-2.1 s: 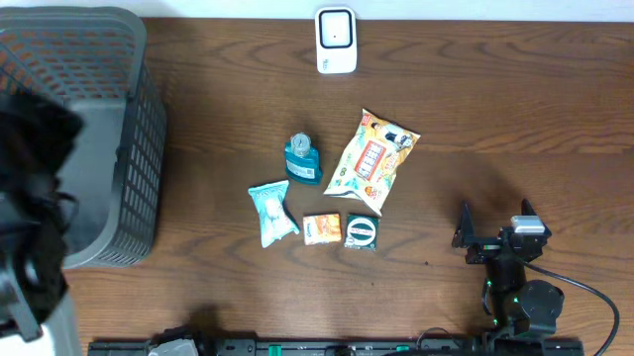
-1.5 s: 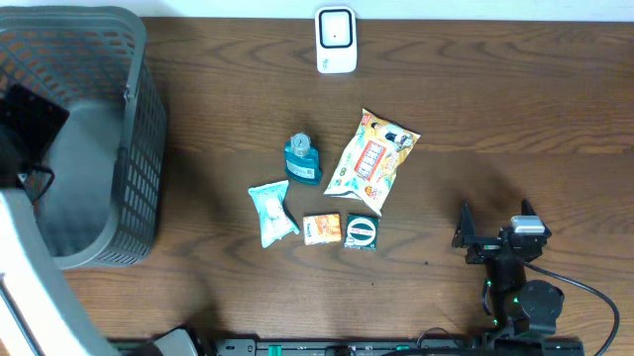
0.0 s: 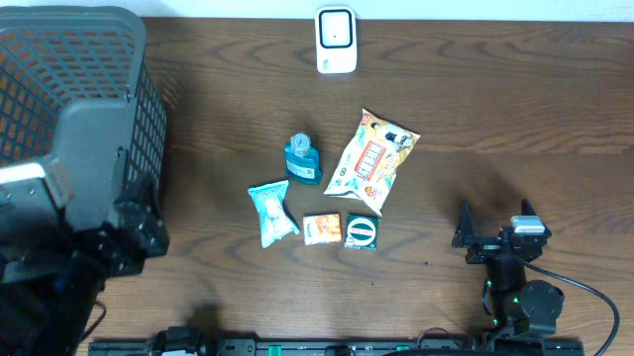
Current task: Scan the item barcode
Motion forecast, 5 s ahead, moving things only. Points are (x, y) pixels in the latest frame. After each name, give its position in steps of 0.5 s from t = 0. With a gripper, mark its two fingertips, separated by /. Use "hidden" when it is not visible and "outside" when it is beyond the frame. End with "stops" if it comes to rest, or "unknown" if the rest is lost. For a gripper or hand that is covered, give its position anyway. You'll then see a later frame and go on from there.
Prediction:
small dark green packet: (362, 232) (362, 232) (362, 232) (362, 232) (362, 232) (362, 232) (362, 232) (362, 233) (367, 235) (370, 228) (381, 216)
robot's left gripper: (75, 184)/(153, 172) (142, 163)/(206, 167) (148, 168)/(212, 174) (95, 247)/(179, 263) (136, 211)/(206, 224) (174, 192)/(232, 205) (186, 195)/(236, 200) (189, 201)/(237, 205) stops
robot's right gripper: (464, 201)/(520, 200) (464, 201)/(519, 200) (476, 196)/(535, 197) (475, 198)/(533, 201) (441, 203)/(485, 189) (410, 163)/(449, 162) (356, 205)/(392, 217) (346, 220)/(387, 229) (351, 226)/(383, 228) (360, 228)/(382, 230) (371, 197)/(394, 198)

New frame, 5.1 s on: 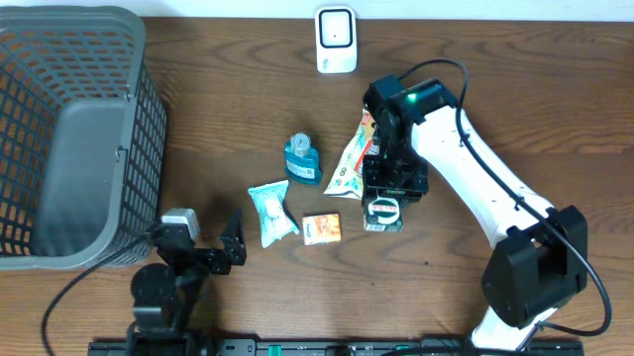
small dark green packet: (383, 214) (374, 175) (366, 136) hidden hidden hidden hidden (588, 126) (627, 186) (628, 186) hidden
robot's right gripper: (367, 205)/(391, 207) (361, 212)/(382, 220) (351, 117)/(371, 117) (328, 37)/(348, 32) (328, 15)/(349, 9) (325, 16)/(346, 10) (430, 27)/(455, 20) (586, 107)/(611, 111) outside outside (435, 83)/(475, 103)

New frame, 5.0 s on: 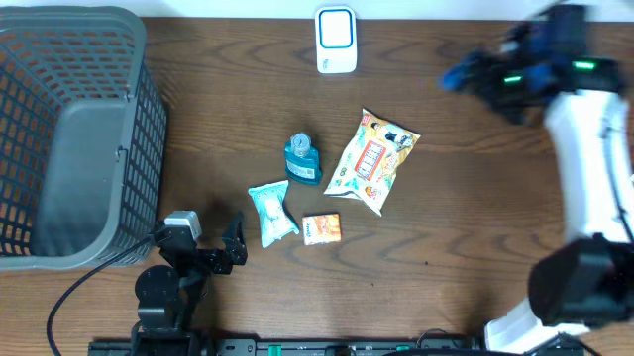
yellow snack bag: (371, 161) (371, 161) (371, 161) (374, 165) (387, 179) (400, 185) (402, 187) (403, 188) (403, 187) (403, 186) (393, 186)
robot's right gripper: (435, 83)/(475, 103) (351, 138)/(394, 149) (328, 143)/(372, 154) (344, 144)/(383, 155) (373, 161)/(408, 160) (355, 166)/(393, 158) (370, 197)/(402, 186) (368, 187)/(407, 177) (378, 170)/(412, 176) (400, 180)/(400, 180) (391, 166)/(391, 166)

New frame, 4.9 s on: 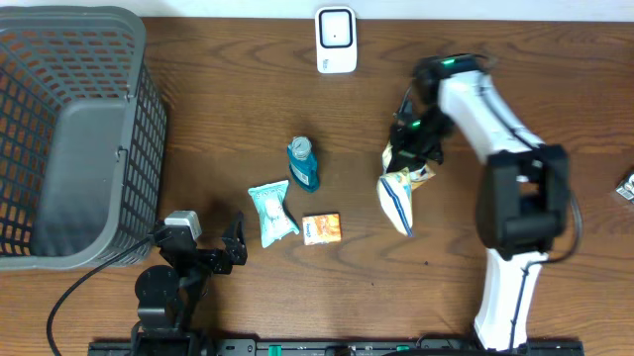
yellow snack bag: (403, 185) (354, 188) (354, 188) (358, 192) (377, 206) (392, 173) (397, 160) (382, 162) (361, 160) (362, 157) (386, 136)
robot's right gripper: (391, 173)/(391, 173) (380, 144)/(384, 145) (339, 155)/(363, 160) (331, 174)/(358, 182) (372, 200)/(376, 200) (384, 157)/(384, 157) (357, 167)/(395, 143) (394, 175)/(396, 174) (343, 163)/(344, 164) (340, 145)/(341, 148) (403, 154)/(405, 153)

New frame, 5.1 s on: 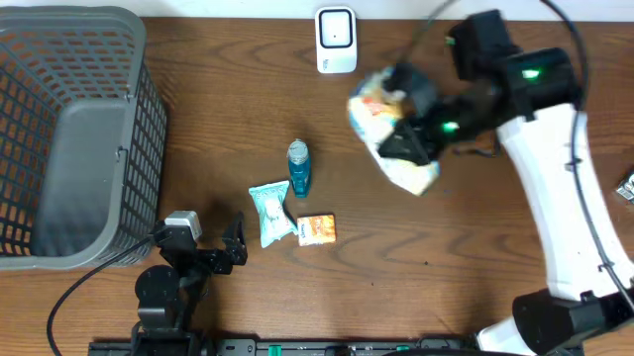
yellow snack bag: (392, 132) (323, 37) (384, 44) (604, 115) hidden (613, 132) stops
small orange packet: (317, 229) (317, 229) (317, 229) (317, 229) (317, 229) (317, 229) (317, 230) (320, 231) (334, 231) (349, 230) (354, 158)
robot's right gripper: (380, 150)/(382, 148) (312, 17)/(314, 14) (397, 36)/(400, 34) (603, 110)/outside (445, 96)/(478, 107) (319, 201)/(348, 194) (315, 224)/(339, 219) (330, 231)/(330, 231) (356, 230)/(356, 230) (360, 229)/(360, 229) (367, 215)/(367, 215)

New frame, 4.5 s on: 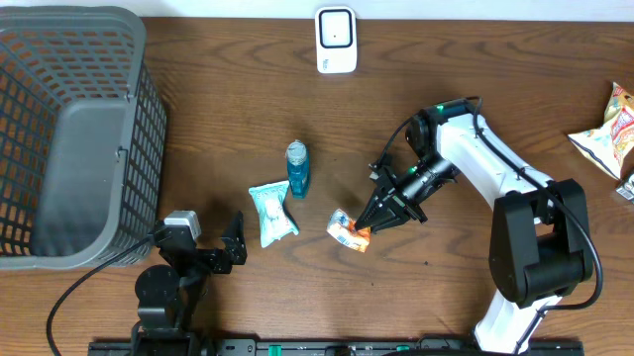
small orange packet: (349, 230) (354, 158) (360, 86) (348, 26) (340, 11) (453, 66) (566, 121) (572, 119) stops
robot's right gripper: (360, 229)/(360, 229) (367, 215)/(367, 215) (372, 76)/(372, 76) (360, 22)/(360, 22) (353, 7)/(353, 7) (457, 31)/(457, 31) (576, 106)/(599, 111) (494, 62)/(542, 74) (350, 116)/(394, 120) (290, 145)/(342, 136) (267, 162)/(315, 151)

